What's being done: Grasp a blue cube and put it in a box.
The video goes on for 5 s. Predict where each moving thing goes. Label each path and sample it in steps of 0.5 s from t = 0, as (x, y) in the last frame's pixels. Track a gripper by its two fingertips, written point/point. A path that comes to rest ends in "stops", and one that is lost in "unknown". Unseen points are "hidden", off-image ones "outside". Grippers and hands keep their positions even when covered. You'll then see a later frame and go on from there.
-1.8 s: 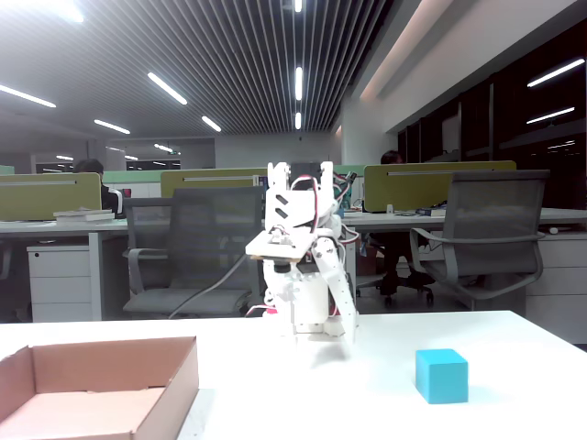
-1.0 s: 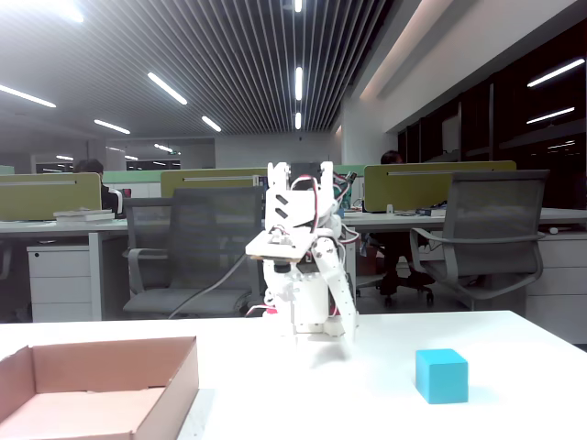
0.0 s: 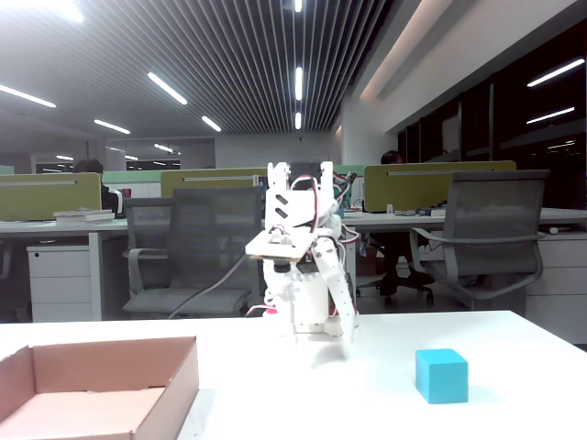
white robot gripper: (295, 345)/(350, 344) (301, 308)/(358, 307) (307, 271)/(365, 270) (335, 241)/(393, 239) (392, 263)/(455, 256) (408, 304)/(478, 298) (405, 331)/(475, 326) (401, 351)/(468, 348) (407, 362)/(465, 358) (413, 372)/(462, 368) (412, 368)/(459, 364)

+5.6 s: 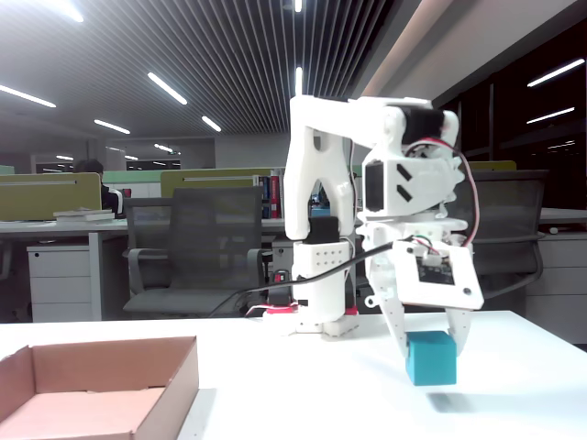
blue cube: (431, 358) (382, 309) (275, 274) (214, 310) (152, 345) (102, 376) (98, 389) (94, 401) stops
white robot gripper: (407, 359)/(457, 356) (356, 308)/(410, 309) (255, 272)/(300, 275) (200, 306)/(230, 313) (145, 340)/(161, 352) (100, 370)/(105, 386) (98, 388)/(100, 407) (95, 405)/(95, 428) (97, 400)/(114, 423) (153, 327)/(185, 340) (187, 311)/(228, 318)

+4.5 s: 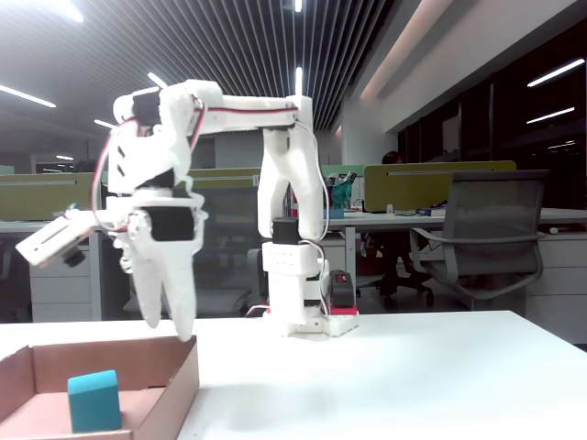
white robot gripper: (153, 327)/(185, 340) (187, 311)/(228, 318) (220, 294)/(271, 295) (244, 296)/(299, 295) (252, 324)/(305, 329) (261, 334)/(313, 339) (272, 340)/(321, 344) (280, 344)/(328, 348) stops

